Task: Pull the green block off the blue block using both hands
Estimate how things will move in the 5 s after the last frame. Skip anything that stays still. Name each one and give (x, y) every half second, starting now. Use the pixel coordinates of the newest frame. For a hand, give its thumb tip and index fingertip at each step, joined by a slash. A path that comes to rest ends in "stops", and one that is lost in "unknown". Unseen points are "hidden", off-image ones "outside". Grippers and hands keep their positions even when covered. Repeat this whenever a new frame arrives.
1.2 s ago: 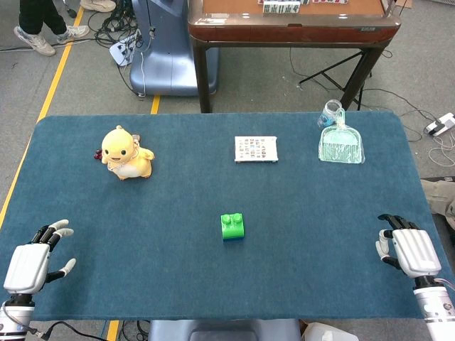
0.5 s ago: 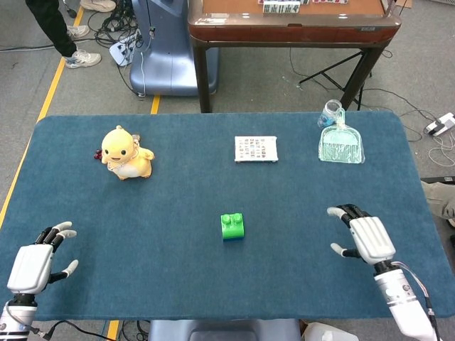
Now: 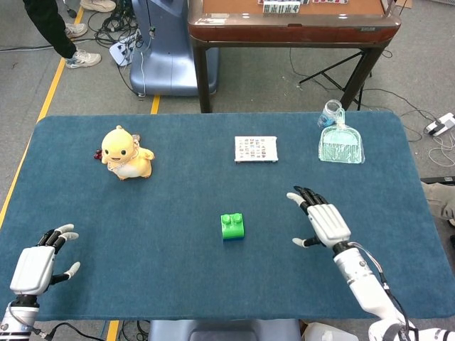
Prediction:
green toy block: (232, 226) (232, 226) (232, 226) (232, 227) (232, 228) (233, 222) (241, 199) (232, 193) (216, 197) (206, 201) (202, 204)
blue toy block: (232, 230) (232, 230) (232, 230) (232, 231) (232, 232) (232, 227) (235, 203) (225, 197) (209, 200) (198, 205) (194, 208)
left robot hand: (79, 264)/(77, 236) (79, 264)/(78, 237) (80, 265)/(79, 238) (82, 266)/(80, 240) (82, 267)/(82, 241) (85, 264)/(85, 236) (115, 247)/(110, 205) (154, 233)/(150, 187) (183, 226)/(182, 183) (192, 227)/(191, 186) (194, 226)/(192, 189)
right robot hand: (293, 240)/(287, 195) (261, 240)/(255, 202) (244, 240)/(238, 207) (237, 240)/(233, 211) (232, 241)/(230, 217) (232, 235)/(232, 210) (239, 214)/(240, 185) (230, 209)/(231, 178) (215, 213)/(215, 181) (205, 218)/(204, 185) (202, 220)/(201, 187)

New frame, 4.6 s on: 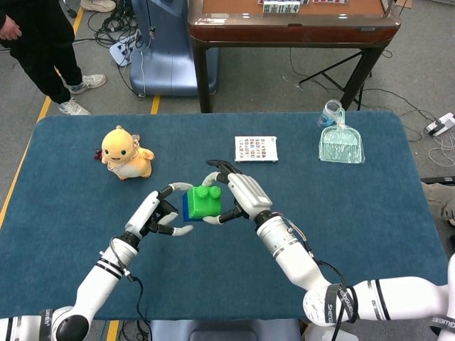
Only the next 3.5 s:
green toy block: (204, 202) (202, 204) (201, 206) (201, 205) (220, 195) (250, 208) (256, 238) (255, 243)
blue toy block: (196, 206) (194, 208) (192, 209) (191, 209) (193, 217) (205, 229) (245, 201) (248, 200)
left robot hand: (193, 227)/(192, 187) (194, 226)/(192, 190) (195, 225)/(192, 192) (194, 224)/(191, 192) (193, 231)/(193, 202) (201, 244)/(207, 214) (186, 237)/(187, 190) (114, 232)/(110, 187)
right robot hand: (203, 219)/(203, 185) (202, 221)/(200, 188) (200, 222)/(198, 190) (201, 222)/(199, 189) (218, 212)/(218, 180) (250, 222)/(249, 196) (263, 216)/(263, 165) (312, 217)/(309, 175)

